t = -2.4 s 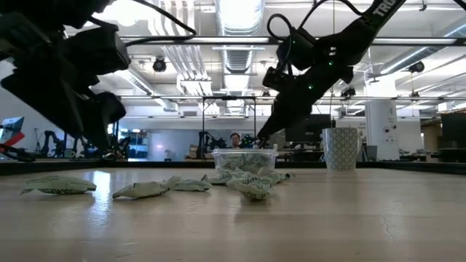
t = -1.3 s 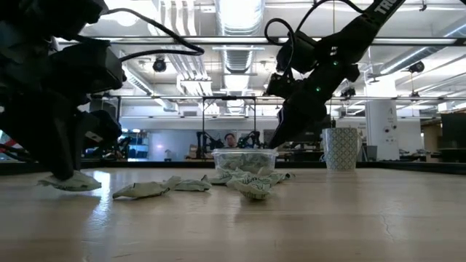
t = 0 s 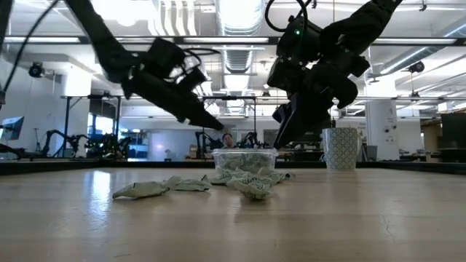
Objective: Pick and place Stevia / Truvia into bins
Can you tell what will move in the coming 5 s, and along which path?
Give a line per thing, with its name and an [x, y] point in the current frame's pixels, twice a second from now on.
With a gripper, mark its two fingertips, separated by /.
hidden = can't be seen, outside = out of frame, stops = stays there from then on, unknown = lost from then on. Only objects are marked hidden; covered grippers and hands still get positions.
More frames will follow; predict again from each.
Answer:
white and green sweetener packet: [226, 132] [237, 134] [239, 154] stops
white and green sweetener packet: [275, 174] [275, 174] [275, 174] [275, 174] [278, 172] [281, 171] [273, 159] [266, 147] [264, 134] [260, 143] [257, 148]
robot's left gripper: [221, 127]/[221, 127] [234, 129]/[234, 129] [226, 131]/[228, 132] [210, 95]/[208, 92] [182, 74]/[173, 64] [178, 68]/[169, 57] stops
robot's right gripper: [281, 145]/[277, 147] [290, 154]/[286, 156] [280, 148]/[276, 149] [281, 168]/[277, 168] [282, 172]/[279, 172] [286, 176]/[285, 176] [284, 175]/[284, 175] [263, 143]/[263, 143] [263, 133]/[263, 133] [258, 144]/[258, 144] [256, 151]/[256, 151]

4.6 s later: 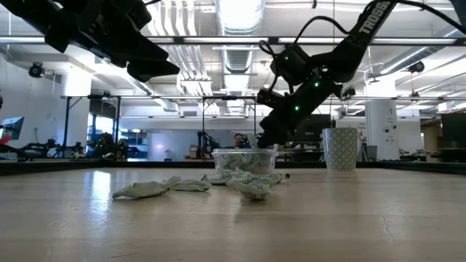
white and green sweetener packet: [189, 186] [189, 186] [189, 186] [189, 186] [189, 186] [189, 186] [190, 181] [191, 176] [199, 159] [218, 130] [225, 122]
robot's left gripper: [177, 70]/[168, 58] [177, 70]/[168, 58] [175, 74]/[165, 62] [179, 102]/[162, 92] [190, 138]/[170, 135] [195, 164]/[178, 165] [181, 181]/[168, 184] [178, 186]/[172, 187] [186, 173]/[186, 173] [213, 126]/[213, 126] [217, 122]/[217, 122]
robot's right gripper: [257, 148]/[257, 148] [257, 153]/[257, 153] [257, 142]/[260, 140] [273, 118]/[271, 121] [289, 122]/[284, 125] [306, 139]/[301, 142] [306, 140]/[300, 143] [305, 140]/[300, 143] [305, 140]/[300, 143] [299, 136]/[294, 139] [296, 134]/[291, 136]

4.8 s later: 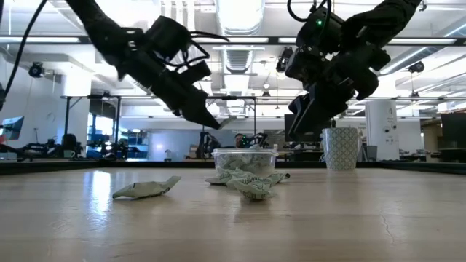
white and green sweetener packet: [225, 122] [225, 123] [223, 132] [223, 145] [226, 155] stops
white and green sweetener packet: [274, 178] [274, 178] [274, 178] [274, 178] [274, 178] [274, 178] [272, 178] [274, 156] [262, 127] [259, 130] [261, 146]
robot's left gripper: [216, 125]/[216, 125] [217, 123]/[217, 123] [220, 134]/[220, 134] [219, 138]/[219, 138] [217, 134]/[221, 136] [212, 122]/[213, 122] [203, 116]/[203, 116] [202, 113]/[202, 113] [203, 114]/[202, 114] stops
robot's right gripper: [297, 134]/[292, 137] [294, 132]/[289, 135] [289, 128]/[285, 131] [291, 129]/[286, 132] [292, 130]/[287, 133] [279, 153]/[272, 154] [279, 179]/[273, 179] [277, 158]/[277, 158] [264, 126]/[264, 126] [261, 130]/[261, 130] [264, 145]/[264, 145]

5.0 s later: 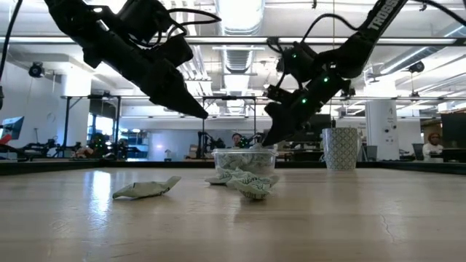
white and green sweetener packet: [234, 174] [234, 174] [234, 174] [234, 174] [234, 174] [234, 173] [233, 172] [234, 172] [235, 172] [234, 165] [230, 153]
robot's left gripper: [205, 116]/[205, 116] [204, 117]/[204, 117] [205, 117]/[204, 116] [224, 145]/[218, 144] [228, 167]/[225, 166] [226, 178]/[225, 178] [226, 158]/[226, 158] [227, 156]/[226, 156] [229, 169]/[230, 166] [231, 174]/[232, 173] [233, 146]/[233, 146]
robot's right gripper: [264, 145]/[264, 145] [263, 148]/[263, 148] [259, 138]/[262, 137] [280, 140]/[278, 140] [296, 154]/[293, 154] [306, 164]/[303, 164] [304, 164]/[302, 164] [302, 162]/[300, 162] stops

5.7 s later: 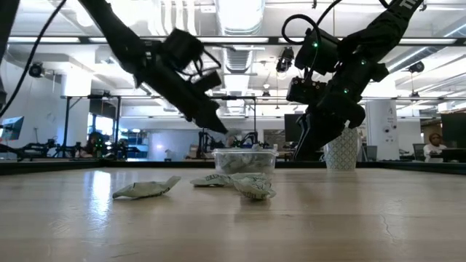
white and green sweetener packet: [226, 136] [233, 145] [233, 147] stops
white and green sweetener packet: [247, 178] [247, 178] [247, 178] [247, 178] [247, 178] [246, 178] [246, 175] [244, 157] [242, 139] [235, 133] [238, 142]
robot's left gripper: [223, 130]/[223, 130] [223, 148]/[223, 148] [222, 139]/[225, 143] [215, 116]/[218, 116] [191, 130]/[190, 127] [181, 136]/[178, 133] stops
robot's right gripper: [299, 160]/[297, 160] [299, 160]/[297, 160] [299, 160]/[297, 160] [298, 155]/[295, 157] [277, 124]/[270, 126] [246, 155]/[239, 157] [245, 183]/[237, 184] [249, 179]/[247, 179] [241, 143]/[241, 142] [236, 127]/[236, 127] [235, 138]/[236, 136]

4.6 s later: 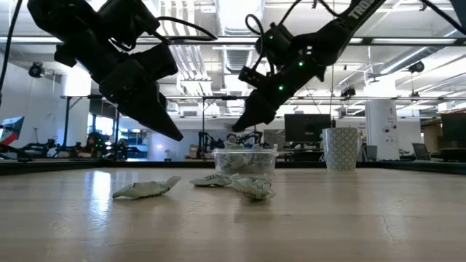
white and green sweetener packet: [234, 132] [239, 145] [241, 151] stops
white and green sweetener packet: [212, 180] [212, 180] [212, 180] [212, 180] [217, 180] [234, 147] [244, 124] [243, 126] [241, 142] [240, 149] [240, 149]
robot's left gripper: [180, 137]/[177, 135] [180, 137]/[177, 135] [201, 128]/[194, 123] [217, 168]/[208, 168] [213, 183]/[207, 184] [218, 159]/[218, 159] [243, 118]/[243, 118] [237, 125]/[237, 125] [234, 129]/[237, 131] [213, 113]/[212, 111] [174, 122]/[164, 115]
robot's right gripper: [234, 130]/[234, 129] [236, 135]/[237, 133] [272, 136]/[269, 136] [321, 141]/[315, 142] [330, 123]/[324, 125] [332, 126]/[327, 128] [330, 125]/[325, 126] [330, 127]/[326, 129] [329, 126]/[325, 128] [310, 97]/[304, 100] [271, 144]/[263, 145]

